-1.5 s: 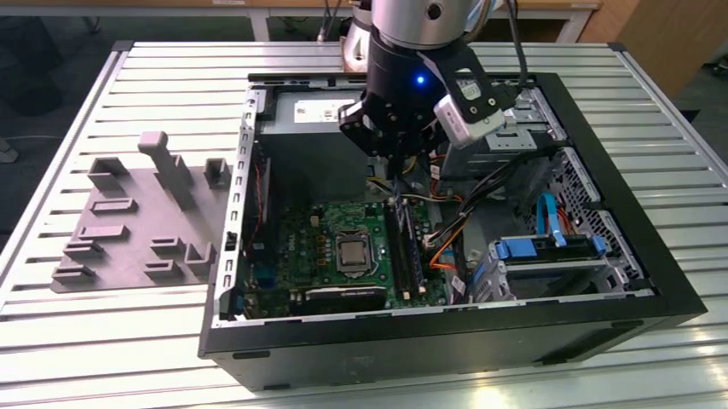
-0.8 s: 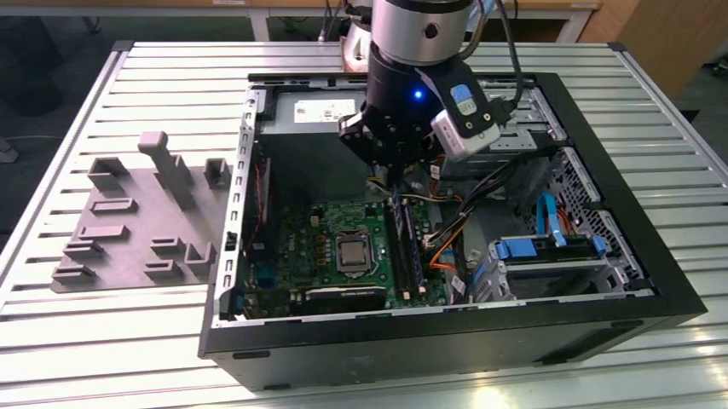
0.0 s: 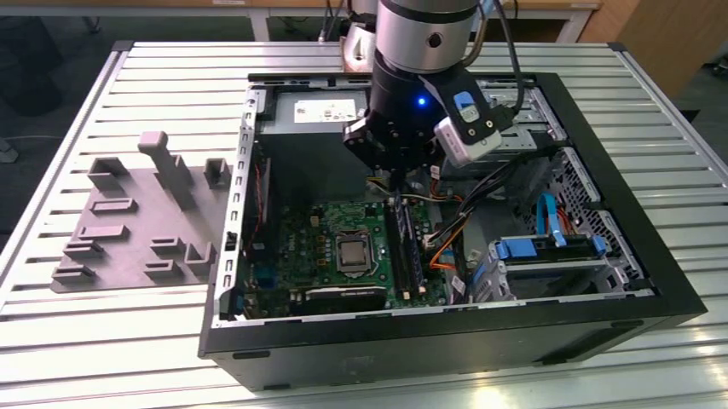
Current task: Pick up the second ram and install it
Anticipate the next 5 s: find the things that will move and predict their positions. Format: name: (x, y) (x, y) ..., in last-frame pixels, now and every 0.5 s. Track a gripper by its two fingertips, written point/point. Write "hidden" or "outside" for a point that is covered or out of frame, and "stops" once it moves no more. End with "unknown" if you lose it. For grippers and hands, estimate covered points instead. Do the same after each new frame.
RAM stick: (398, 200) (398, 203) (399, 206) (399, 209) (399, 213) (399, 217) (399, 221) (399, 224) stops
gripper: (396, 194)/(393, 194) (396, 194)/(393, 195) (397, 199)/(394, 199) (397, 203)/(393, 203) (397, 208)/(393, 208) (397, 212)/(394, 213) (397, 216)/(393, 216) (397, 220)/(394, 220) stops

